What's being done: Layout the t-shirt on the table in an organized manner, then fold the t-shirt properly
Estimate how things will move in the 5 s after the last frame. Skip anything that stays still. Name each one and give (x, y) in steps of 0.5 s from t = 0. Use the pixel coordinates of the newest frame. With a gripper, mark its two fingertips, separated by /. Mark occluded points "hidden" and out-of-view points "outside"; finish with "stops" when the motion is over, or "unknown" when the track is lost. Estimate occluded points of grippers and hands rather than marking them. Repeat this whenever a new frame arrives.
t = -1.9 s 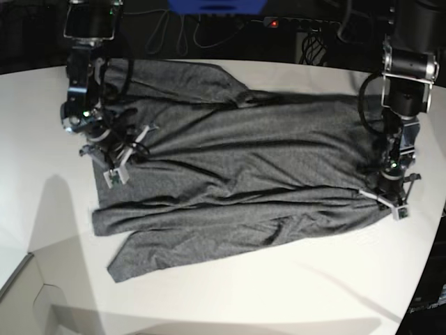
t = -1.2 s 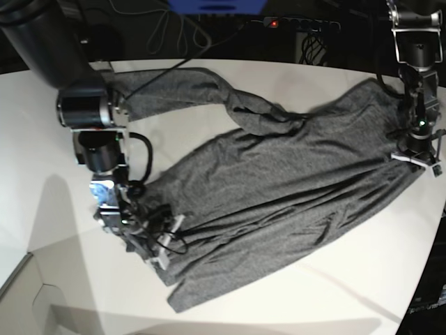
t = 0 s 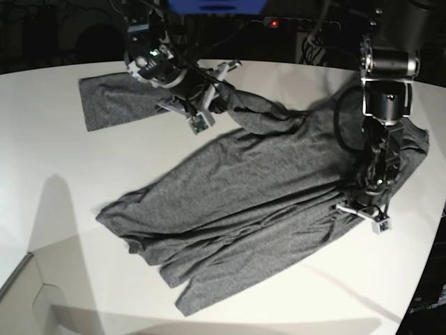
grey long-sleeved t-shirt: (256, 183) (266, 189) (273, 194) (270, 196) stops
robot's left gripper: (354, 215)/(352, 215) (379, 201)/(378, 202) (390, 187)/(388, 187) (406, 196)/(405, 197) (381, 213)/(380, 213) (404, 183)/(402, 184) (399, 166)/(398, 167) (400, 164)/(399, 164) stops
robot's right gripper: (224, 106)/(223, 107) (192, 140)/(192, 141) (141, 224)/(140, 224) (130, 237)/(129, 237) (217, 162)/(216, 163) (262, 136)/(261, 137) (286, 118)/(286, 119) (279, 116)/(278, 116) (277, 112)/(276, 113) stops

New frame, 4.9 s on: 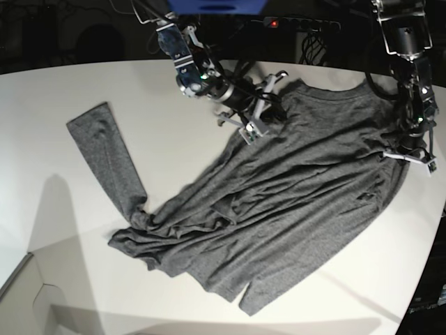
grey long-sleeved t-shirt: (269, 197) (269, 197) (269, 197) (269, 197) (269, 197) (269, 197) (263, 198) (240, 193) (226, 189) (224, 188) (214, 193)
robot's left gripper: (400, 163)/(399, 163) (400, 163)/(399, 163) (400, 163)/(399, 163) (400, 163)/(399, 163) (400, 163)/(399, 163) (399, 167)/(398, 168) (391, 171)/(390, 172) (386, 195)/(385, 195) (292, 237)/(290, 237) (302, 231)/(300, 231) (346, 217)/(344, 217)
robot's right gripper: (276, 110)/(276, 110) (276, 109)/(276, 110) (276, 109)/(276, 110) (276, 109)/(276, 110) (276, 109)/(276, 110) (273, 108)/(272, 108) (240, 120)/(239, 121) (141, 147)/(140, 147) (154, 133)/(153, 133) (210, 114)/(209, 114) (152, 124)/(151, 124)

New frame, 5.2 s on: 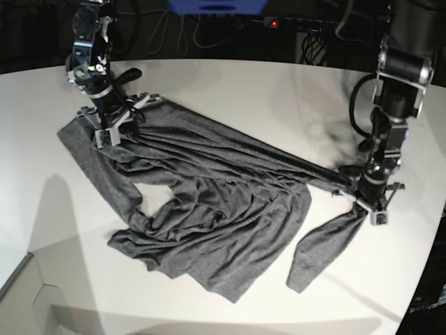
grey long-sleeved t-shirt: (208, 196) (204, 191) (204, 191) (222, 191) (237, 184) (240, 176) (235, 176) (222, 177) (214, 173) (213, 172) (222, 172)
robot's left gripper: (360, 208)/(358, 208) (337, 244)/(336, 244) (272, 232)/(271, 232) (319, 223)/(318, 222) (340, 181)/(338, 181) (349, 236)/(348, 237) (356, 220)/(355, 220) (385, 191)/(384, 192) (399, 226)/(397, 226) (297, 238)/(296, 238) (336, 227)/(334, 227)
robot's right gripper: (132, 131)/(131, 131) (132, 138)/(131, 138) (190, 116)/(189, 116) (180, 119)/(179, 119) (112, 139)/(112, 139) (95, 154)/(94, 154) (145, 148)/(144, 148) (96, 142)/(95, 142) (76, 140)/(75, 139) (113, 132)/(112, 132) (111, 128)/(110, 128)

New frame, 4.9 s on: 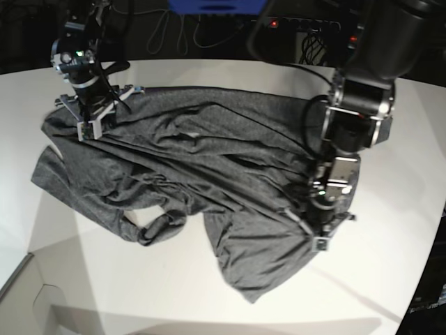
grey long-sleeved t-shirt: (215, 171) (251, 176) (253, 174) (254, 172) (254, 169) stops
robot's left gripper: (311, 232)/(310, 232) (384, 209)/(383, 209) (387, 217)/(385, 218) (407, 156)/(405, 156) (420, 147)/(419, 148) (428, 166)/(426, 167) (410, 187)/(409, 188) (431, 173)/(430, 174) outside outside outside
robot's right gripper: (113, 126)/(112, 126) (117, 137)/(116, 137) (131, 172)/(131, 172) (142, 161)/(141, 161) (129, 150)/(128, 150) (104, 150)/(103, 150) (106, 187)/(105, 187) (71, 194)/(70, 194) (175, 263)/(174, 263) (215, 274)/(214, 274) (176, 201)/(175, 201)

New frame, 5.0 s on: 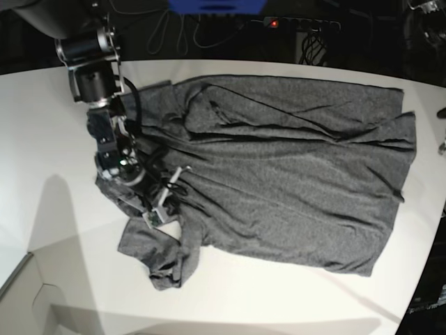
grey long-sleeved t-shirt: (256, 167) (256, 163) (256, 159) (257, 155) (259, 150) (261, 148) stops
robot's left gripper: outside (434, 210)/(433, 211) (430, 200)/(429, 201) (395, 243)/(393, 244) (242, 278)/(240, 278) (180, 242)/(178, 241) (191, 215)/(189, 214) (300, 234)/(298, 233) (301, 268)/(299, 269) (231, 248)/(229, 248) (298, 241)/(296, 240)
robot's right gripper: (176, 201)/(175, 201) (151, 162)/(150, 163) (155, 216)/(154, 216) (175, 174)/(174, 175) (160, 163)/(159, 164) (96, 154)/(95, 154) (92, 150)/(91, 150) (91, 156)/(90, 156) (92, 155)/(91, 155) (93, 144)/(93, 144) (93, 135)/(92, 135)

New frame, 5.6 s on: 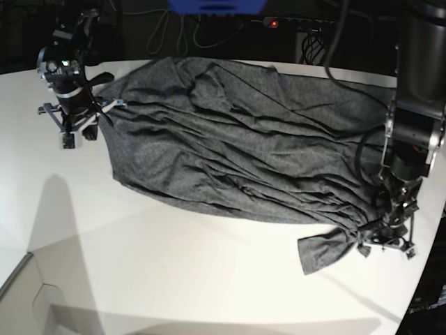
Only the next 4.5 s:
grey long-sleeved t-shirt: (265, 148) (265, 148) (265, 148) (265, 148) (265, 148) (260, 149) (237, 153) (233, 154) (233, 154) (243, 155)
robot's left gripper: (381, 246)/(380, 247) (370, 265)/(368, 266) (310, 248)/(308, 248) (357, 241)/(355, 241) (393, 232)/(392, 233) (431, 211)/(430, 213) (434, 200)/(433, 201) (347, 241)/(345, 242) (351, 200)/(349, 201) (400, 170)/(399, 171)
robot's right gripper: (94, 136)/(93, 136) (109, 137)/(108, 137) (109, 116)/(108, 116) (109, 105)/(108, 105) (116, 154)/(115, 154) (142, 175)/(141, 175) (68, 175)/(67, 175) (71, 175)/(70, 175) (83, 161)/(82, 161) (115, 143)/(114, 143)

